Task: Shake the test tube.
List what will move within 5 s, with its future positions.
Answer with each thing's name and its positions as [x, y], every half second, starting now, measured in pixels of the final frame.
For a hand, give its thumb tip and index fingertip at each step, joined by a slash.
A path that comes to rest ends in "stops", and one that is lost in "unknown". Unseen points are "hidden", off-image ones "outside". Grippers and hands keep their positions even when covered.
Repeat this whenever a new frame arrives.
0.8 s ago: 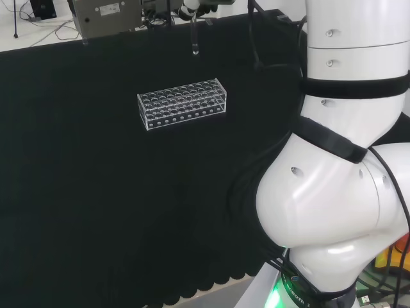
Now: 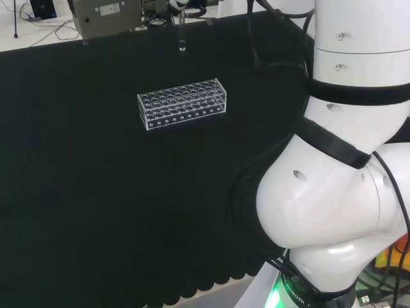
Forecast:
clear glass test tube: [182, 28] [143, 35] [132, 37] [187, 30] [238, 16] [215, 23] [182, 30] [154, 36] [171, 35] [208, 30] [238, 26]
five-fingered robot hand: [174, 11]/[188, 6] [135, 16]/[151, 12] [123, 18]/[140, 13] [177, 12]/[193, 9] [228, 1]/[245, 0] [205, 6]/[221, 3] [173, 12]/[189, 8] [146, 18]/[161, 14] [162, 18]/[178, 13] [199, 14]/[215, 9] [229, 10]/[245, 6]

